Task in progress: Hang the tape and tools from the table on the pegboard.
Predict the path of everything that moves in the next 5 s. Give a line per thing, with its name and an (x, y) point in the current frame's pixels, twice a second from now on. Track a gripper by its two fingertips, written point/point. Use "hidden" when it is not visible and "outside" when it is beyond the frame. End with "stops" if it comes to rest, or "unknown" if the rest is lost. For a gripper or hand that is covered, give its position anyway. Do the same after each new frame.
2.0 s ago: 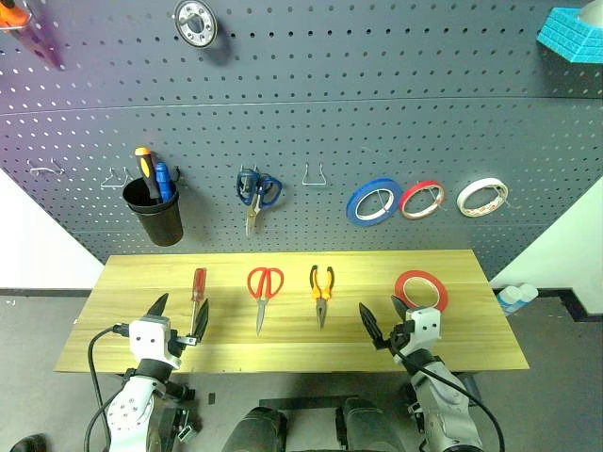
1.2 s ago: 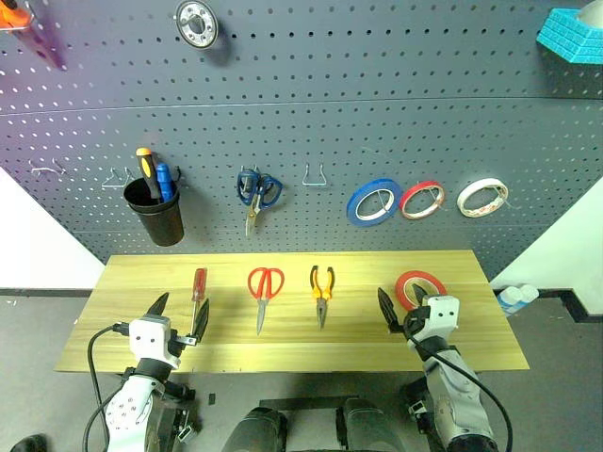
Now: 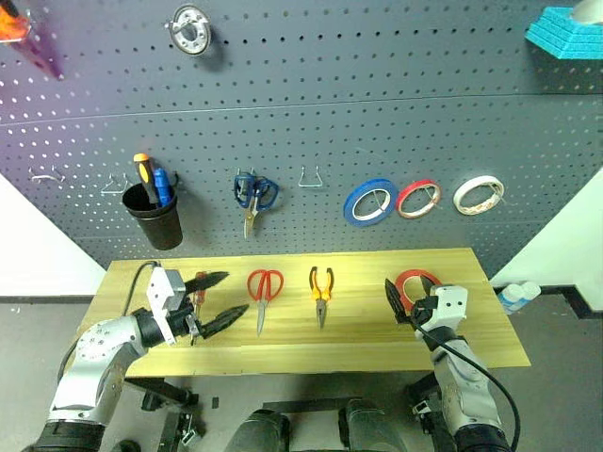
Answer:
wide red tape roll: (419, 292) (412, 289) (412, 289) (412, 289) (412, 289) (413, 287) (415, 288) (416, 288) (420, 288) (436, 274) (454, 255)
left gripper: (228, 273)/(249, 305) (233, 292)/(250, 326) (236, 284)/(255, 317) (238, 278)/(259, 309) (240, 273)/(262, 302) (239, 273)/(262, 302) (235, 279)/(257, 309) (231, 286)/(252, 316) (230, 289)/(248, 321) (225, 284)/(241, 318) (225, 272)/(241, 306)
right gripper: (386, 279)/(421, 275) (387, 280)/(423, 276) (386, 280)/(421, 276) (385, 280)/(418, 277) (386, 278)/(415, 275) (385, 298)/(407, 284) (391, 302)/(406, 289) (396, 299)/(404, 292) (399, 299)/(409, 294) (412, 282)/(424, 279) (424, 261)/(438, 259)

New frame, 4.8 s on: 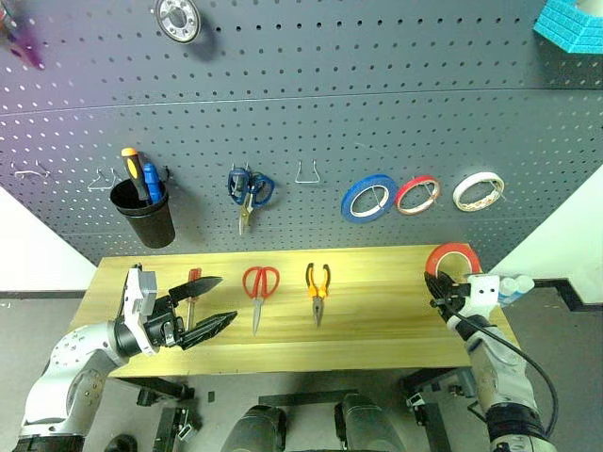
wide red tape roll: (453, 266) (455, 239) (446, 222) (431, 211) (419, 203) (426, 200) (441, 195) (444, 191) stops
orange-handled pliers: (318, 292) (318, 292) (318, 292) (318, 292) (316, 292) (318, 288) (321, 282) (320, 279) (319, 279) (319, 279) (324, 277)
red-handled scissors: (259, 294) (259, 294) (259, 294) (259, 294) (258, 294) (259, 289) (260, 282) stops
red-handled screwdriver: (191, 299) (191, 299) (191, 299) (191, 299) (190, 299) (191, 293) (190, 285) stops
left gripper: (222, 278)/(237, 312) (228, 264)/(245, 298) (230, 255)/(250, 290) (229, 250)/(252, 284) (223, 250)/(248, 282) (195, 267)/(222, 296) (178, 280)/(206, 309) (178, 279)/(207, 308) (181, 273)/(212, 302) (182, 271)/(214, 301) (184, 269)/(216, 299)
right gripper: (425, 272)/(438, 270) (423, 245)/(438, 243) (413, 235)/(435, 231) (397, 235)/(429, 227) (376, 256)/(410, 245) (341, 281)/(369, 269) (319, 288)/(342, 272) (312, 287)/(333, 271) (304, 278)/(326, 266) (307, 280)/(326, 271) (314, 282)/(329, 276)

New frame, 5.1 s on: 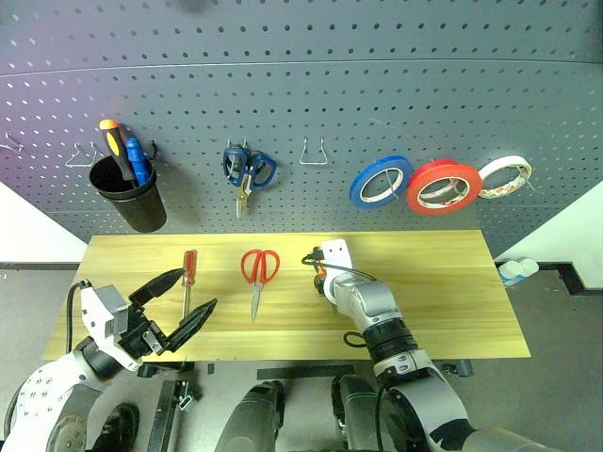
wide red tape roll: (444, 189) (442, 189) (440, 188) (435, 186) (431, 186) (430, 190) (423, 194) (416, 197) stops
orange-handled pliers: (326, 277) (328, 276) (328, 274) (328, 265) (332, 233) (328, 191) (318, 147) (308, 101) (305, 111) (302, 122) (301, 140)
left gripper: (185, 268)/(217, 299) (187, 269)/(220, 299) (190, 266)/(222, 297) (192, 263)/(222, 292) (194, 251)/(223, 279) (193, 236)/(223, 262) (195, 233)/(226, 259) (198, 233)/(228, 260) (199, 237)/(230, 265) (200, 241)/(232, 269) (199, 244)/(232, 273)
right gripper: (317, 282)/(330, 277) (318, 282)/(332, 277) (318, 281)/(335, 276) (318, 274)/(337, 265) (321, 244)/(343, 236) (315, 206)/(339, 197) (303, 164)/(329, 155) (290, 120)/(319, 113) (288, 129)/(317, 121) (287, 138)/(314, 129) (286, 150)/(316, 138)

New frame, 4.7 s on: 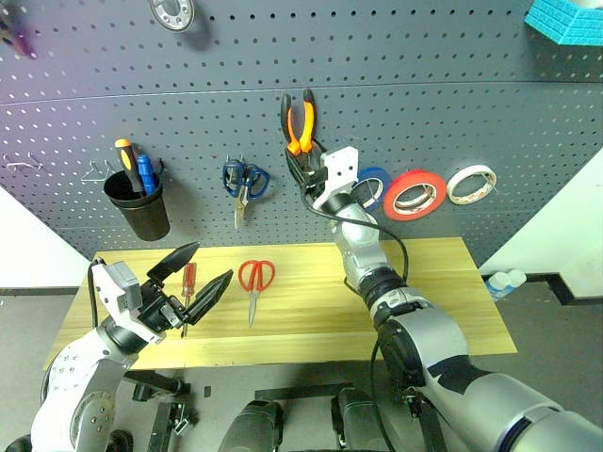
wide red tape roll: (416, 197) (418, 196) (421, 195) (422, 196) (421, 194) (427, 191) (432, 186) (436, 181) (436, 179) (438, 178) (441, 177)
orange-handled pliers: (299, 134) (302, 144) (305, 154) (306, 154) (305, 152) (307, 146) (308, 139) (310, 133) (310, 131) (310, 129) (311, 126)
red-handled scissors: (254, 287) (255, 287) (256, 286) (258, 286) (257, 285) (256, 282) (256, 278) (256, 275) (252, 272) (246, 269) (240, 264)
red-handled screwdriver: (187, 293) (188, 292) (189, 292) (191, 291) (188, 290) (186, 286) (184, 282) (184, 279) stops
left gripper: (200, 242)/(233, 270) (199, 246)/(231, 274) (199, 250)/(230, 278) (200, 247)/(232, 272) (202, 256)/(237, 271) (215, 282)/(252, 290) (235, 292)/(267, 296) (240, 290)/(265, 293) (237, 287)/(254, 289) (232, 282)/(242, 284) (225, 278)/(232, 280)
right gripper: (286, 149)/(312, 140) (285, 151)/(319, 137) (285, 153)/(326, 133) (335, 158)/(373, 137) (345, 229)/(365, 195) (336, 271)/(349, 230) (337, 264)/(352, 226) (339, 262)/(354, 225) (341, 257)/(359, 221) (344, 253)/(362, 217) (348, 254)/(366, 219)

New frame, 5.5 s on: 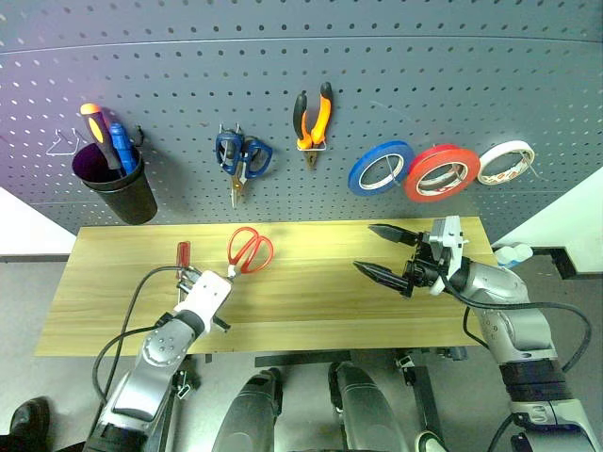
wide red tape roll: (442, 176) (444, 175) (440, 175) (438, 175) (438, 175) (439, 174) (438, 174) (435, 174) (430, 172) (428, 171) (436, 165)
orange-handled pliers: (312, 124) (312, 124) (311, 124) (310, 124) (310, 124) (310, 124) (309, 124) (306, 125) (301, 125) (303, 124) (303, 115)
red-handled scissors: (241, 261) (239, 255) (230, 245) (220, 225) (226, 198) (226, 185) (227, 181) (233, 185) (232, 181) (228, 182) (230, 175)
left gripper: (226, 277)/(233, 279) (219, 268)/(226, 271) (209, 257)/(216, 260) (200, 236)/(208, 240) (206, 210)/(214, 214) (208, 200)/(216, 203) (208, 197)/(219, 202) (203, 209)/(229, 224) (185, 255)/(220, 273) (143, 264)/(184, 273) (139, 253)/(178, 260)
right gripper: (353, 263)/(368, 226) (369, 285)/(373, 242) (376, 266)/(381, 229) (369, 265)/(376, 228) (366, 263)/(373, 228) (365, 264)/(370, 227) (360, 272)/(361, 229) (357, 276)/(358, 230) (352, 279)/(357, 234) (349, 291)/(353, 243) (357, 307)/(361, 259)

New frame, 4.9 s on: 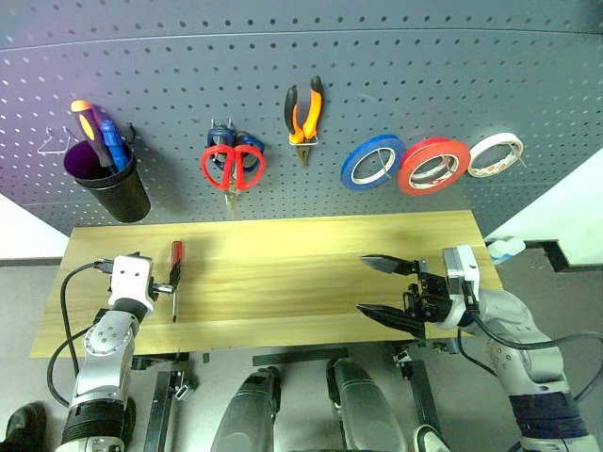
wide red tape roll: (433, 168) (447, 153) (445, 151) (447, 151) (449, 153) (441, 166) (433, 180) (426, 188) stops
orange-handled pliers: (303, 120) (302, 98) (303, 94) (303, 94) (304, 98) (306, 114) (309, 131) (309, 142) stops
red-handled scissors: (232, 177) (225, 165) (214, 165) (217, 165) (224, 166) (230, 175) (236, 184) (238, 191) stops
red-handled screwdriver: (176, 273) (170, 265) (167, 265) (164, 269) (168, 262) (156, 220) (145, 179) (128, 138) (106, 95) (111, 105) (145, 159)
left gripper: (139, 252)/(179, 262) (141, 253)/(176, 254) (160, 261)/(175, 260) (160, 264)/(171, 264) (163, 258)/(176, 259) (149, 218)/(166, 220) (135, 178)/(155, 182) (117, 138)/(141, 143) (95, 97)/(120, 103) (90, 99)/(122, 108) (92, 136)/(144, 150)
right gripper: (356, 305)/(360, 257) (361, 315)/(367, 267) (362, 307)/(368, 260) (360, 299)/(367, 252) (359, 285)/(367, 242) (358, 275)/(365, 234) (357, 264)/(362, 225) (357, 255)/(360, 219) (356, 253)/(361, 219) (357, 255)/(363, 222) (359, 258)/(364, 225)

